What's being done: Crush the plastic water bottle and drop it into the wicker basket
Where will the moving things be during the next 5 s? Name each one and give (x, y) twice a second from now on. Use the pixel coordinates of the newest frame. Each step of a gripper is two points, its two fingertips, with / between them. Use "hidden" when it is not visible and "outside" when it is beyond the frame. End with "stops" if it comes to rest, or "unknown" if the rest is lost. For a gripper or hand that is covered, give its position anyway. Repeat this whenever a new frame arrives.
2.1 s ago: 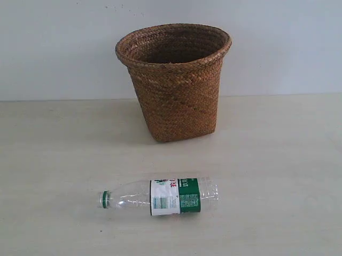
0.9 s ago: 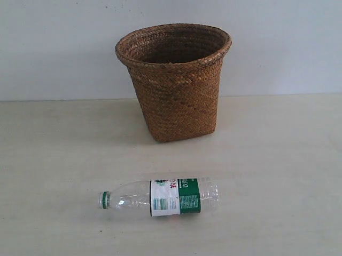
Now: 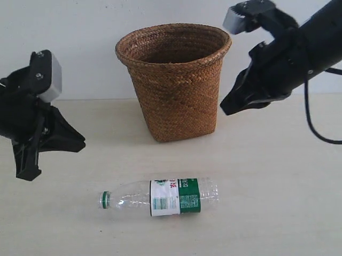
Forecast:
robot's left gripper: (83, 144)/(83, 146) (93, 173)/(91, 183) (108, 180)/(99, 214) (111, 186)/(105, 219) (119, 185)/(113, 217) (118, 196)/(114, 216) (119, 199)/(116, 216) stops
robot's right gripper: (222, 111)/(222, 111) (199, 150)/(199, 150) (196, 164)/(196, 164) (194, 162)/(194, 162) (194, 162)/(194, 162) (189, 162)/(190, 162) (164, 165)/(165, 165) (150, 190)/(150, 190) (148, 205)/(148, 205) (159, 212)/(159, 212) (161, 210)/(161, 210)

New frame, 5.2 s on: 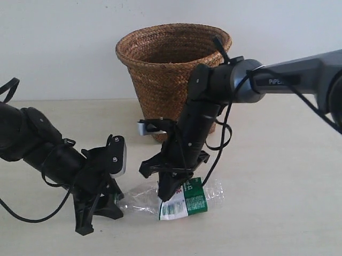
clear plastic water bottle: (167, 199) (166, 201) (166, 200) (166, 191) (167, 183) (177, 119) (163, 8) hidden hidden hidden hidden
robot's left gripper: (120, 199)/(118, 216) (120, 200)/(118, 216) (120, 199)/(118, 216) (119, 199)/(118, 216) (118, 182)/(117, 200) (119, 134)/(119, 153) (116, 0)/(132, 34) (130, 11)/(133, 16) (116, 13)/(118, 16) (89, 36)/(91, 39) (92, 107)/(93, 109)
robot's right gripper: (164, 199)/(164, 199) (177, 192)/(177, 192) (182, 210)/(183, 210) (180, 203)/(180, 202) (206, 130)/(207, 130) (301, 138)/(301, 138) (298, 138)/(298, 138) (295, 137)/(295, 137) (294, 128)/(294, 128) (341, 138)/(341, 138) (341, 137)/(341, 137)

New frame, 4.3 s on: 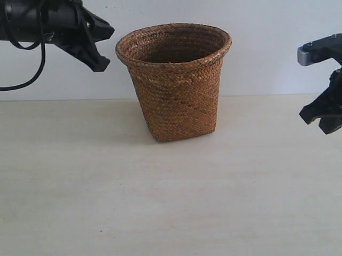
robot's left gripper: (110, 30)/(111, 32) (93, 65)/(94, 67) (37, 133)/(38, 134) outside outside outside outside outside outside outside outside
robot's right gripper: (325, 131)/(326, 131) (341, 138)/(341, 138) outside outside outside outside stops

